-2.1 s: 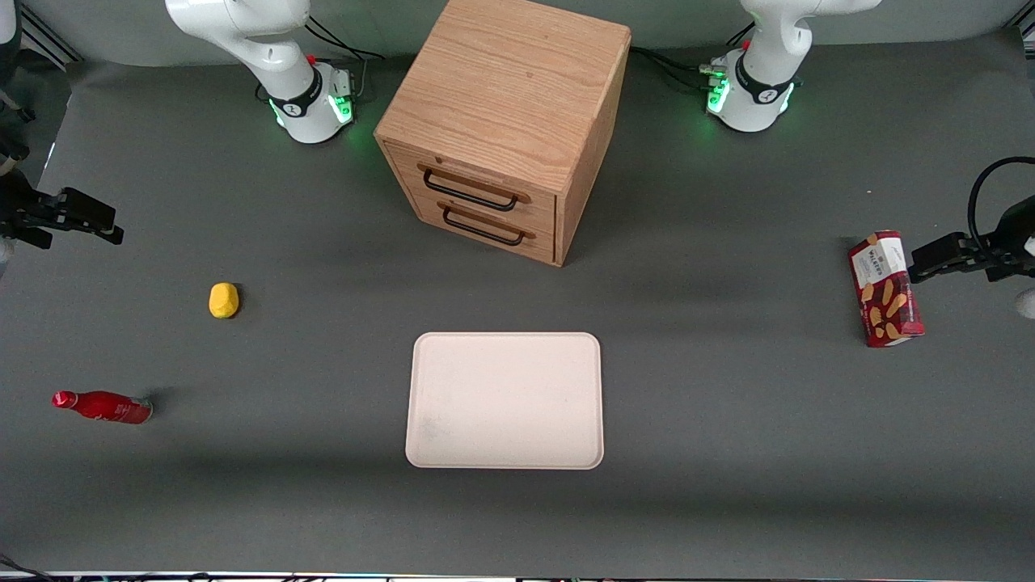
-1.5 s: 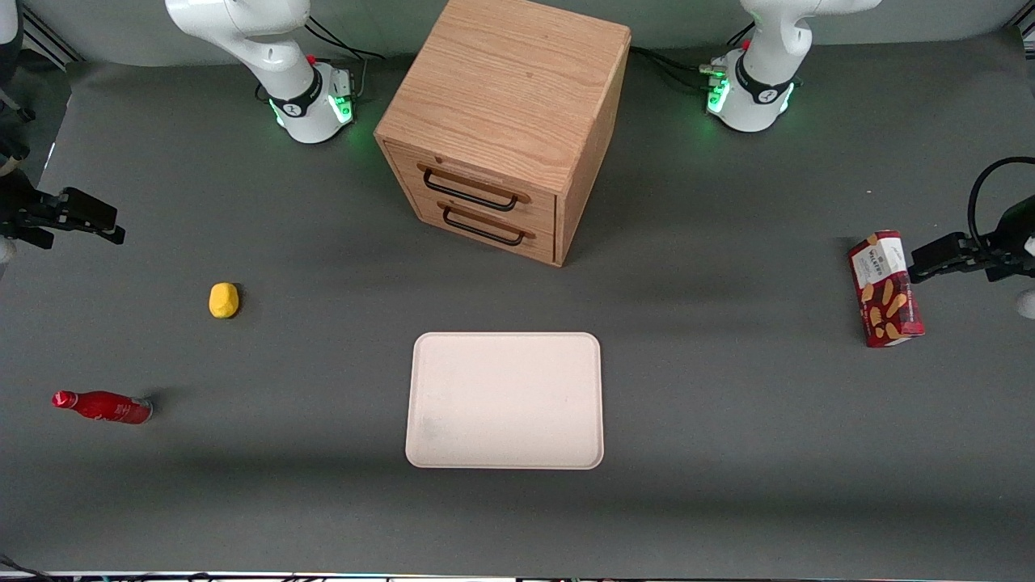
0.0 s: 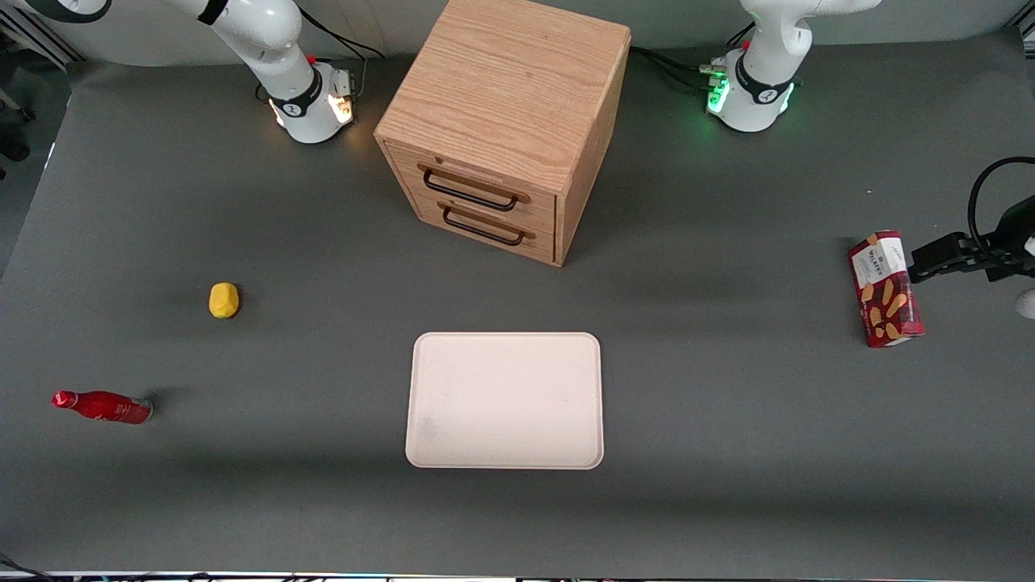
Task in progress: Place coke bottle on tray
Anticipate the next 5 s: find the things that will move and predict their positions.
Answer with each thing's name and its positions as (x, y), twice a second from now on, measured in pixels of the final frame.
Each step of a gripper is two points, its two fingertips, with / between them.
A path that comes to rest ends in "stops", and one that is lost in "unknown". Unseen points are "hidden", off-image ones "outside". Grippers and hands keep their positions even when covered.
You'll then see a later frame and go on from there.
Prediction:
red coke bottle: (108, 407) (108, 407) (108, 407) (108, 407) (108, 407) (108, 407) (107, 407) (102, 407) (93, 405) (58, 379) (36, 346)
gripper: outside outside outside/(12, 356) outside/(45, 382) (27, 402)/(77, 391) (43, 405)/(91, 394) (52, 402)/(83, 395) (60, 401)/(77, 397) (50, 400)/(68, 396) (8, 375)/(27, 370) outside

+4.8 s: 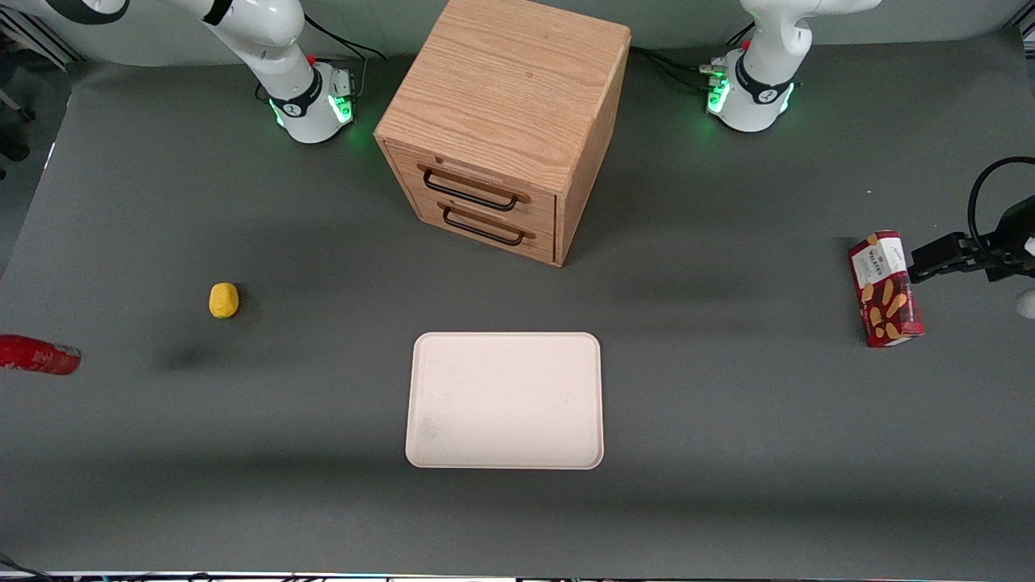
red coke bottle: (29, 354) (46, 335) (63, 315) (128, 301) (262, 298) (366, 308) (409, 333) (429, 364) (434, 383) (429, 393) (428, 393)
gripper: outside outside outside (68, 283)/(93, 278) (217, 269)/(241, 268) (348, 284)/(370, 286) (373, 297)/(394, 299) (405, 346)/(423, 347) (411, 369)/(429, 370) (409, 378)/(426, 379) (406, 379)/(426, 380)

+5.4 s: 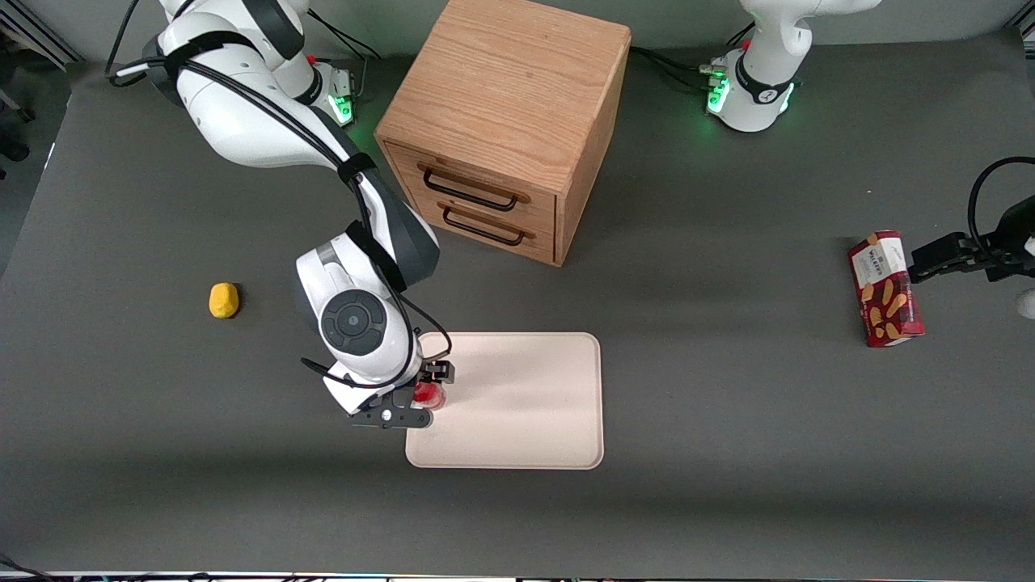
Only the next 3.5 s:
gripper: (391, 378)/(438, 380) (369, 360)/(422, 365) (316, 286)/(379, 294) (272, 227)/(340, 235) (144, 221)/(215, 222) (65, 220)/(133, 215) (72, 240)/(135, 236) (56, 241)/(121, 238)

